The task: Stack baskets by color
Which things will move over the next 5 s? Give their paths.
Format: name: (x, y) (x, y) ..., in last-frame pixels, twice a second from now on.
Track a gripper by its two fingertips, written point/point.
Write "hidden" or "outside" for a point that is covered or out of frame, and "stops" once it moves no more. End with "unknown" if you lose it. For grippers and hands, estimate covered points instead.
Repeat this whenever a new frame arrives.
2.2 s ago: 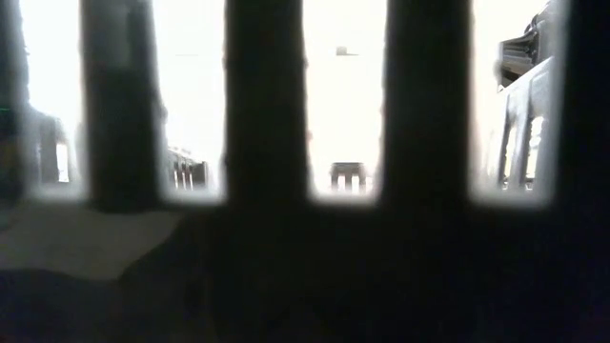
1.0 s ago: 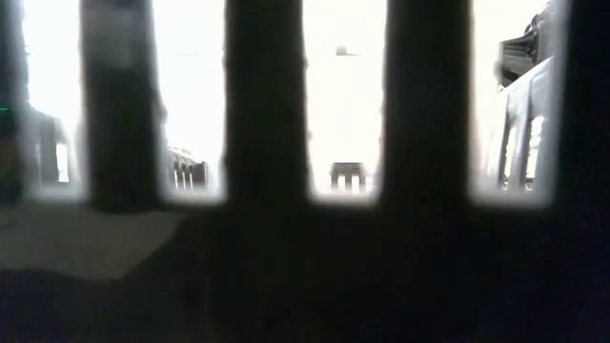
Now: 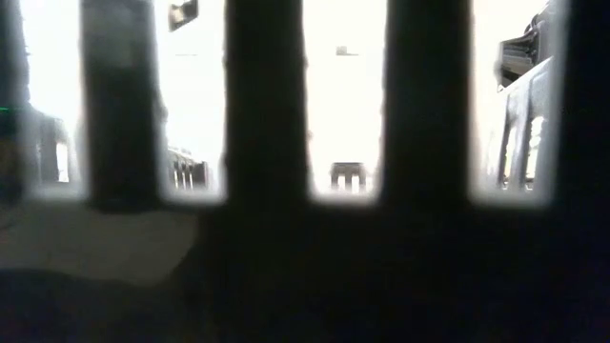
black slotted basket: (286, 176) (286, 176) (286, 176) (286, 176) (272, 179) (254, 182) (237, 185) (272, 192) (320, 200) (339, 203) (339, 203)
left gripper: (229, 14)/(214, 5) outside (272, 76)/(286, 43) (256, 118)/(286, 92) (262, 132)/(287, 112) (273, 137)/(289, 122) (284, 142)/(290, 131) (303, 129)/(310, 119) (324, 111)/(334, 101) (264, 108)/(279, 98) (203, 82)/(216, 77)

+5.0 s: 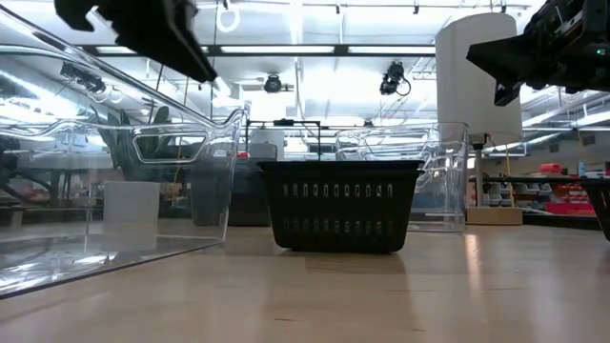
left gripper: (203, 82)/(216, 77) (174, 71)/(181, 66) (149, 81)/(155, 75) (138, 81)/(145, 74) (134, 75)/(141, 68) stops
right gripper: (466, 58)/(471, 47) (466, 57)/(471, 45) (472, 30)/(477, 19) (453, 87)/(455, 75) (466, 126)/(458, 117) (504, 137)/(508, 131) (542, 149)/(558, 146) (580, 160)/(607, 160) (593, 166)/(608, 167) (606, 171)/(608, 175) (601, 193)/(606, 193)

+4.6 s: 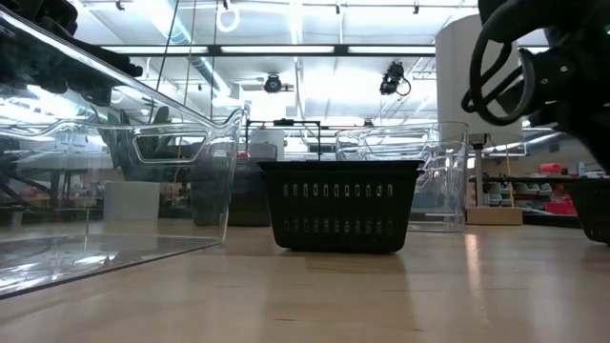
black slotted basket: (339, 203) (339, 203) (339, 203) (339, 203) (339, 203) (358, 202) (389, 201) (407, 200) stops
black slotted basket: (339, 211) (339, 211) (339, 211) (339, 211) (339, 211) (358, 211) (388, 212) (406, 212) stops
black slotted basket: (597, 210) (594, 208) (556, 189) (462, 142) (369, 96) (352, 105) (386, 153) (407, 182) stops
clear plastic bin: (103, 167) (103, 167) (103, 167) (103, 167) (103, 167) (103, 167) (103, 167) (103, 167) (103, 167) (103, 167) (116, 159)
right gripper: (608, 172)/(608, 176) (599, 199)/(605, 197) (557, 195)/(566, 191) (468, 148)/(475, 143) (379, 100)/(383, 95) (345, 105)/(349, 100) (349, 144)/(352, 140) (307, 141)/(313, 142) (196, 73)/(209, 87) (142, 134)/(167, 139) (177, 160)/(197, 162)

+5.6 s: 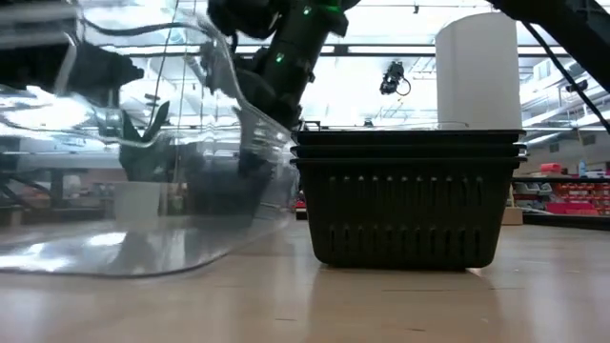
black slotted basket: (407, 200) (407, 200) (407, 200) (407, 200) (407, 200) (402, 200) (391, 200) stops
black slotted basket: (406, 212) (406, 212) (406, 212) (406, 212) (406, 212) (401, 213) (390, 213) stops
black slotted basket: (407, 186) (407, 186) (407, 186) (407, 186) (407, 186) (402, 185) (391, 185) stops
clear plastic bin: (135, 148) (209, 111) (338, 91) (380, 72) (416, 110) (430, 128) (455, 114) (458, 128) (457, 135) stops
clear plastic bin: (402, 171) (402, 171) (402, 171) (402, 171) (405, 170) (421, 165) (451, 158) (457, 157) stops
right gripper: (242, 171)/(251, 174) (295, 91)/(301, 92) (372, 27)/(376, 27) (401, 25)/(405, 25) (410, 60)/(415, 60) (415, 102)/(420, 101) (433, 130)/(438, 127) (433, 131)/(441, 129) (413, 117)/(427, 114) (414, 105)/(426, 100) (433, 103)/(437, 91)

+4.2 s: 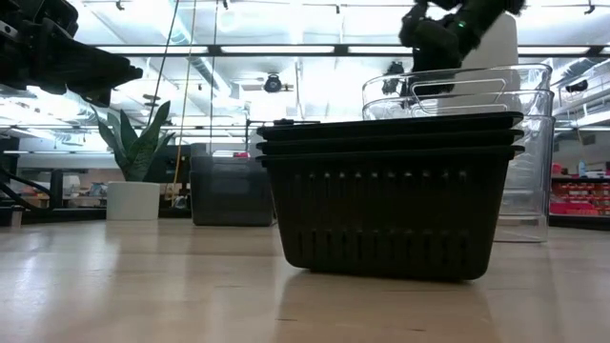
clear plastic bin: (457, 135) (457, 135) (460, 135) (468, 136) stops
clear plastic bin: (457, 157) (457, 157) (460, 157) (468, 157) stops
clear plastic bin: (458, 180) (458, 180) (461, 180) (469, 180) stops
left gripper: (137, 78)/(143, 71) (137, 78)/(143, 71) (137, 78)/(143, 71) (137, 78)/(143, 71) (137, 78)/(143, 71) (137, 78)/(143, 71) (137, 78)/(143, 71) (134, 70)/(139, 64) (127, 63)/(133, 56) (116, 55)/(122, 48) (109, 50)/(116, 43)
right gripper: (402, 107)/(419, 105) (421, 104)/(430, 96) (440, 102)/(444, 90) (459, 98)/(464, 88) (480, 85)/(486, 66) (467, 99)/(472, 88) (465, 95)/(469, 81) stops

